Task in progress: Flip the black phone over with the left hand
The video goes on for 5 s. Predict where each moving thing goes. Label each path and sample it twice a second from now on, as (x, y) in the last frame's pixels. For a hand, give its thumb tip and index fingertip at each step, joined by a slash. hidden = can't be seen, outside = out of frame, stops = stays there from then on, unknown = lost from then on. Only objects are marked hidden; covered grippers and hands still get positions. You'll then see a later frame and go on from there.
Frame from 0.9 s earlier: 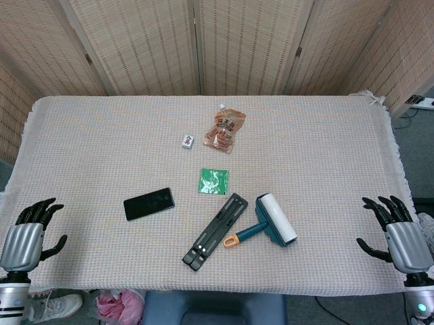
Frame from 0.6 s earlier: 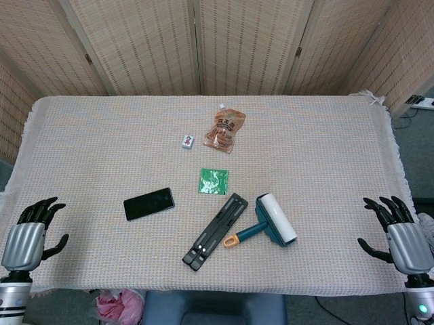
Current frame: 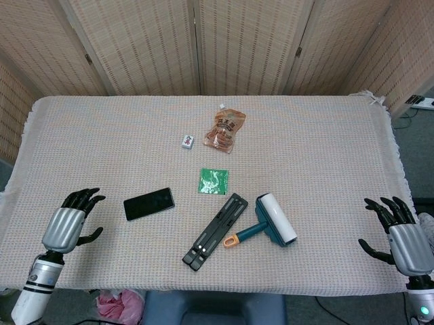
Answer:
left hand: (102, 228)/(104, 197) (130, 226)/(138, 195) (139, 225)/(148, 195) (137, 220)/(144, 190) (133, 211)/(138, 181) (134, 209)/(140, 180) (137, 210)/(145, 183) (139, 209)/(147, 184) (139, 207)/(146, 185) (140, 205)/(146, 185) (140, 202)/(142, 189)

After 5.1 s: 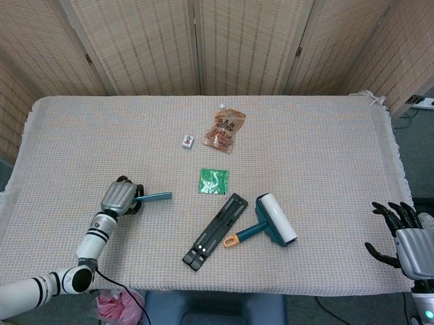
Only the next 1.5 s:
black phone with blue back: (149, 198) (147, 193) (147, 188) (147, 188)
left hand: (140, 202)/(141, 190) (133, 193)/(137, 167) (108, 188)/(107, 157) (78, 211)/(73, 177)

